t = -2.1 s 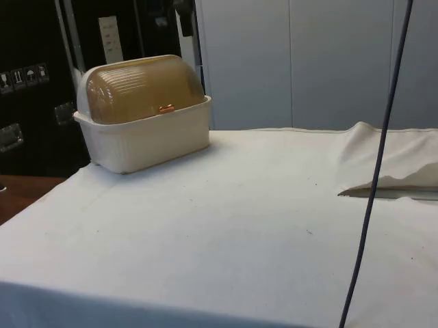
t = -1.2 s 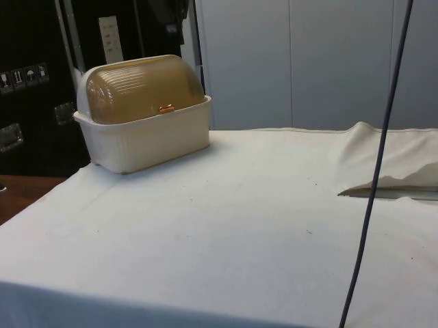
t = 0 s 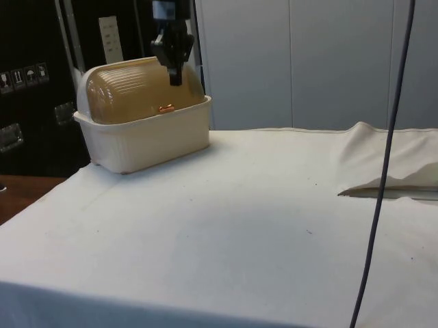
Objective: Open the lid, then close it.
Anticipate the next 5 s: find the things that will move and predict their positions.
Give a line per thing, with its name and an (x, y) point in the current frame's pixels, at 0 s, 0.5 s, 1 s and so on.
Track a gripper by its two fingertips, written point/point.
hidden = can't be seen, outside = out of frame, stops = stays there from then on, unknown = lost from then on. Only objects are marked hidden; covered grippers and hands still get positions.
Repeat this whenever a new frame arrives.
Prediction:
black robot gripper: (174, 85)/(177, 83) (179, 107)/(181, 105) (179, 117)/(181, 116) (179, 123)/(181, 121) (180, 126)/(182, 124) (177, 119)/(179, 117) (177, 117)/(179, 115) (177, 116)/(179, 115) (173, 115)/(176, 114) (170, 114)/(172, 112) (168, 111)/(170, 110)

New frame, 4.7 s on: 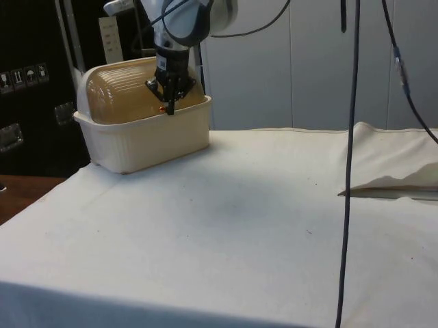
transparent ribbed bread box lid: (144, 90) (142, 88) (141, 86) (141, 83) (140, 81) stops
black robot gripper: (169, 113)/(171, 112) (168, 110)/(170, 109) (164, 102)/(166, 100) (159, 90)/(161, 88) (155, 78)/(157, 77) (150, 72)/(152, 70) (145, 69)/(148, 68) (141, 67)/(143, 66) (136, 62)/(138, 61) (131, 55)/(133, 53) (132, 52)/(134, 51)

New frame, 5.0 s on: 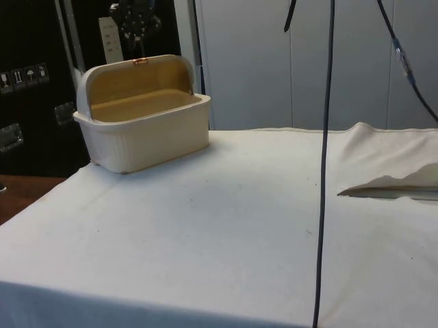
transparent ribbed bread box lid: (137, 81) (136, 81) (136, 81) (136, 81) (136, 81) (137, 80) (138, 80) (139, 81) (140, 83) (143, 90) (143, 90)
black robot gripper: (132, 52)/(134, 51) (135, 51)/(137, 50) (133, 55)/(135, 53) (132, 58)/(134, 57) (132, 61)/(134, 60) (137, 61)/(139, 60) (142, 63)/(144, 62) (145, 72)/(147, 70) (150, 79)/(152, 78) (156, 81)/(158, 79) (161, 68)/(163, 67)

